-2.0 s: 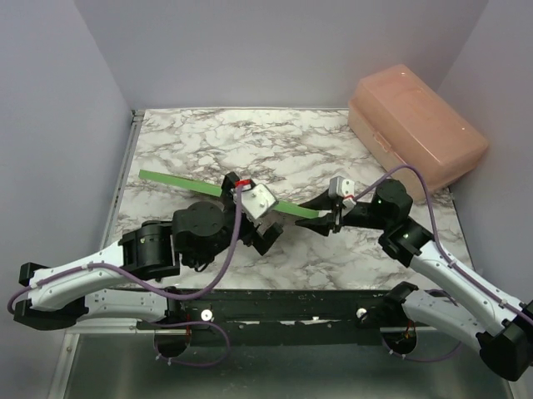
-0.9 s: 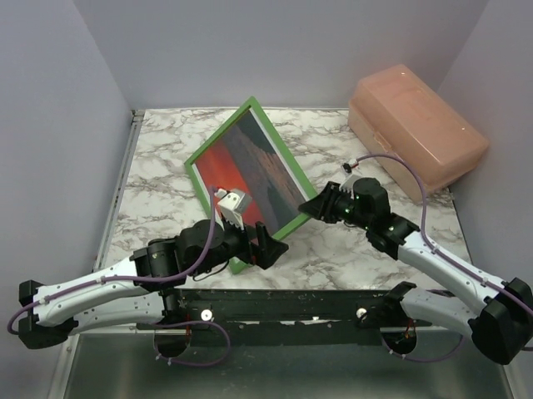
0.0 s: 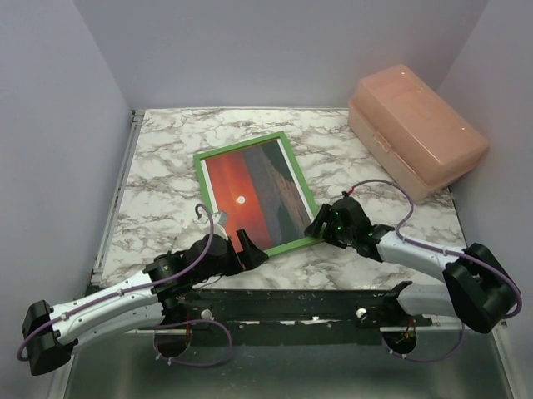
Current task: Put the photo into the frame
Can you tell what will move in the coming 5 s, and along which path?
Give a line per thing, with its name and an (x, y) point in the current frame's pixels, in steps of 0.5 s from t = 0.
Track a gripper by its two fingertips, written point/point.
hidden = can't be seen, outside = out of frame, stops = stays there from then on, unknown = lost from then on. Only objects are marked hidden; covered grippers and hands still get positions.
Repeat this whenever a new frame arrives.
green picture frame with sunset photo: (254, 195) (251, 195) (251, 195) (257, 195) (264, 196) (283, 194) (300, 209) stops
robot's left gripper: (244, 261)/(267, 256) (218, 270)/(245, 259) (197, 267)/(223, 251) (210, 258)/(233, 246) (216, 247)/(241, 242) (220, 223)/(244, 222) (225, 205)/(253, 203) (215, 207)/(244, 203) (225, 256)/(248, 245) (242, 262)/(258, 252) (251, 260)/(266, 250)
robot's right gripper: (308, 230)/(326, 237) (305, 227)/(329, 233) (303, 230)/(328, 233) (295, 229)/(319, 230) (300, 244)/(323, 244) (296, 265)/(320, 262) (279, 301)/(303, 295) (270, 291)/(293, 285) (289, 221)/(312, 223) (327, 174)/(353, 180) (336, 157)/(361, 162)

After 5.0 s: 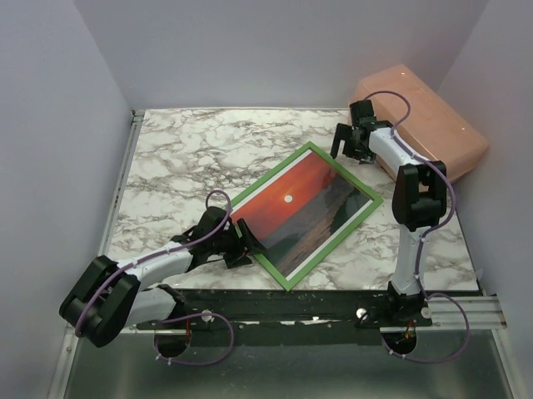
green picture frame with sunset photo: (300, 209) (299, 210) (297, 213) (295, 215) (294, 219) stops
robot's left gripper: (251, 260)/(266, 250) (253, 256)/(266, 247) (239, 248)/(254, 239) (229, 232)/(246, 225) (226, 223)/(243, 217) (222, 222)/(246, 213) (198, 201)/(226, 192) (179, 206)/(207, 202) (181, 207)/(210, 207) (164, 190)/(195, 189) (160, 180)/(190, 178)
robot's right gripper: (336, 157)/(361, 163) (329, 169)/(353, 176) (337, 190)/(361, 198) (338, 203)/(361, 212) (339, 217)/(362, 228) (338, 220)/(362, 232) (349, 192)/(374, 204) (358, 178)/(384, 183) (364, 195)/(389, 201) (361, 188)/(387, 193) (363, 183)/(389, 188)

